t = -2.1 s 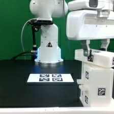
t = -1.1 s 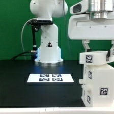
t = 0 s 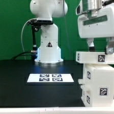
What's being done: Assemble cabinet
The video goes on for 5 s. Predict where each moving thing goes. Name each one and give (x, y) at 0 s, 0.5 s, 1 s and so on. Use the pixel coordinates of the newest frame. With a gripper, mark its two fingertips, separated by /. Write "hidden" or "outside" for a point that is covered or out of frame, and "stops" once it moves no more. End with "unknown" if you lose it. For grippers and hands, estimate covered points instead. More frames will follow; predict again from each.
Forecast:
white cabinet top: (99, 58) (99, 58) (99, 58) (99, 58) (99, 58) (99, 58) (99, 58) (97, 58) (96, 58) (95, 59) (92, 59)
white cabinet body with doors: (99, 85) (99, 85) (99, 85) (99, 85) (99, 85) (99, 85) (99, 85) (98, 85) (96, 85) (93, 85) (91, 85)
gripper: (92, 50)/(110, 51) (89, 48)/outside (90, 49)/outside (92, 49)/(111, 47) (96, 49)/(105, 47) (104, 58)/(95, 54) (99, 59)/(93, 55) (93, 57)/(97, 56) (87, 55)/(102, 57) (86, 55)/(104, 58) (82, 56)/(101, 59)

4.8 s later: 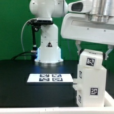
white cabinet top: (92, 59) (92, 59) (92, 59) (94, 59) (94, 59) (94, 59) (94, 60) stops
gripper: (82, 56)/(101, 59) (86, 56)/(103, 59) (89, 56)/(102, 60) (95, 57)/(98, 60) (98, 56)/(96, 60) (99, 57)/(97, 60) (96, 47)/(109, 49) (90, 48)/outside (86, 51)/outside (92, 46)/(112, 45) (90, 49)/(103, 47)

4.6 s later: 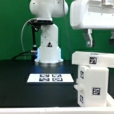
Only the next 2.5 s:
white cabinet body with doors: (93, 86) (92, 86) (91, 86) stops
gripper: (92, 46)/(110, 45) (90, 52)/(101, 49) (88, 58)/(98, 56) (85, 58)/(97, 57) (83, 58)/(100, 58) (82, 57)/(101, 58)

